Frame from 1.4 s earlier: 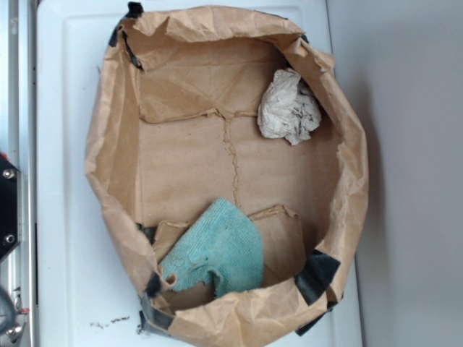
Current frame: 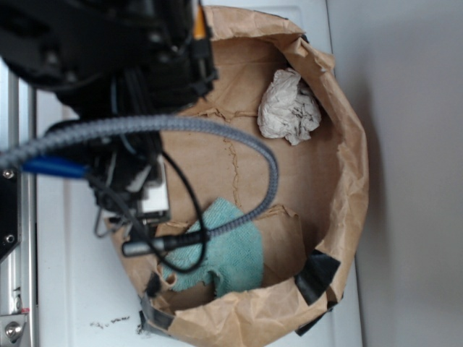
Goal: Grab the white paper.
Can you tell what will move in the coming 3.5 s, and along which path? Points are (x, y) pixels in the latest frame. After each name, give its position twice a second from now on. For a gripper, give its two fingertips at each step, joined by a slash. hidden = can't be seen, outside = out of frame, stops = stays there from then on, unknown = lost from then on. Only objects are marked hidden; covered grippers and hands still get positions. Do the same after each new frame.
crumpled white paper: (289, 107) (289, 107) (289, 107) (289, 107) (289, 109) (291, 114) (288, 119) (278, 127)
black robot gripper: (141, 123)/(150, 192) (175, 113)/(184, 178) (208, 104)/(218, 164) (241, 94)/(252, 150) (275, 87)/(290, 138) (291, 95)/(305, 141) (289, 105)/(298, 136) (280, 114)/(288, 143)

